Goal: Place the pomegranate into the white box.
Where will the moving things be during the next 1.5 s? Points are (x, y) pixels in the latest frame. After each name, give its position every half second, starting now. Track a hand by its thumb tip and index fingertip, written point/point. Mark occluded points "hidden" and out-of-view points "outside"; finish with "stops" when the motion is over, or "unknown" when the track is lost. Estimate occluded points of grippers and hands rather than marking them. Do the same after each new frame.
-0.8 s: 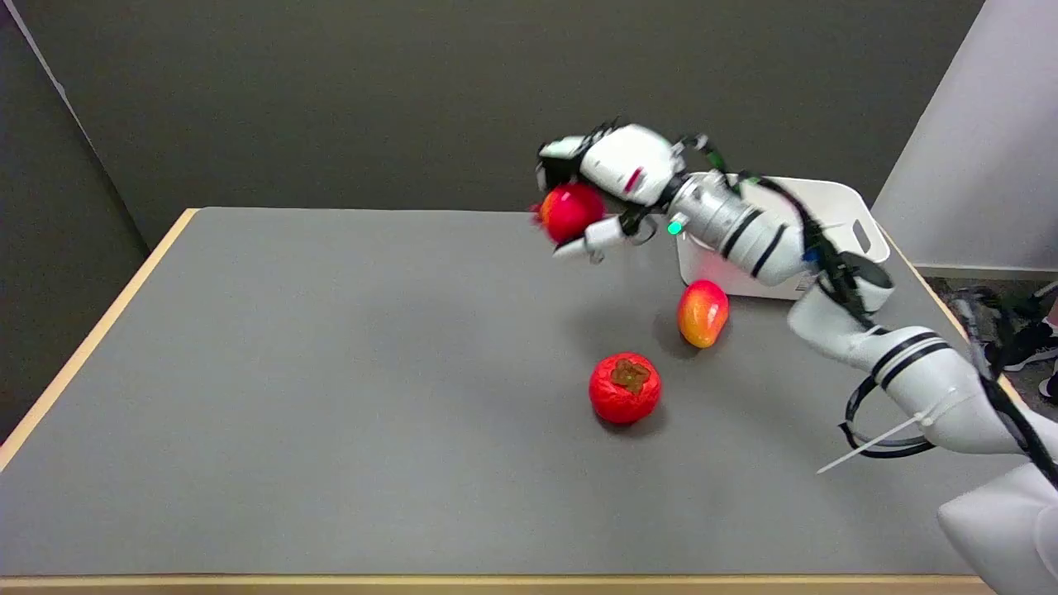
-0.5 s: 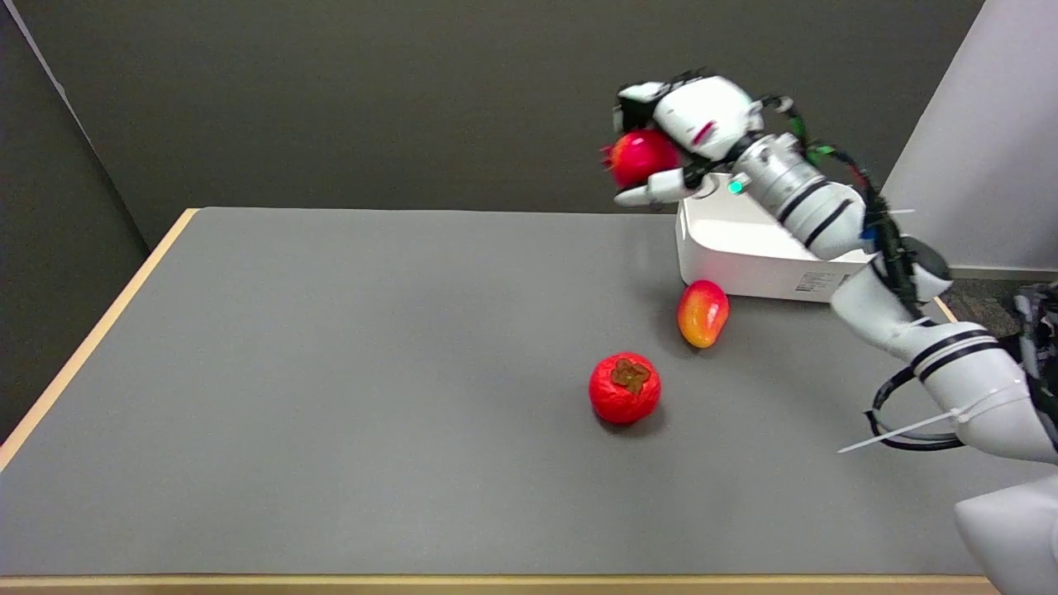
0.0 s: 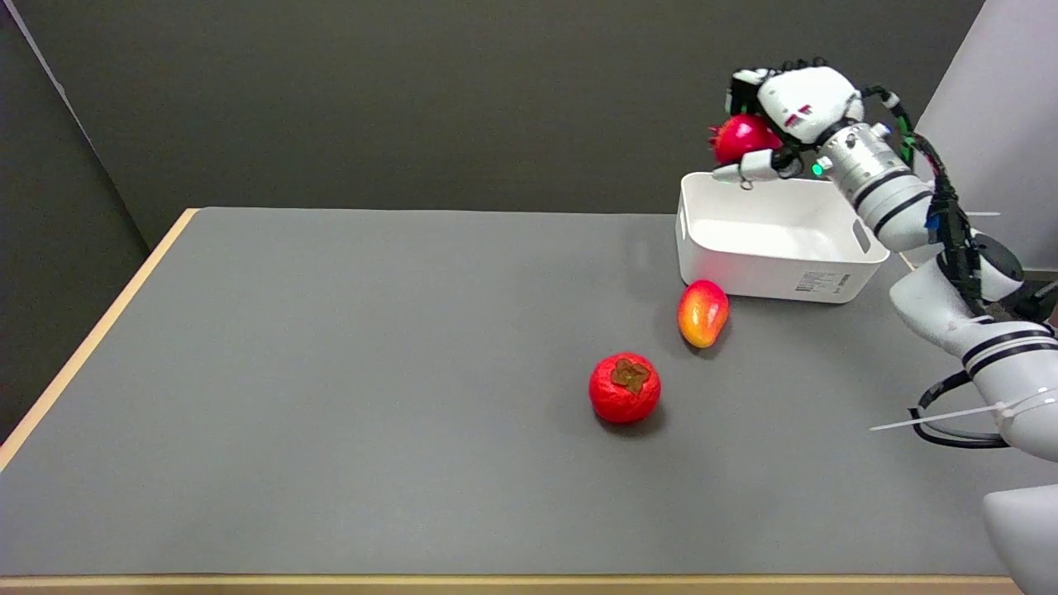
red pomegranate: (746, 144) (780, 185) (751, 214) (727, 236)
white robot hand: (714, 174)/(736, 112) (749, 208)/(775, 155) (734, 190)/(754, 138) (722, 175)/(737, 124)

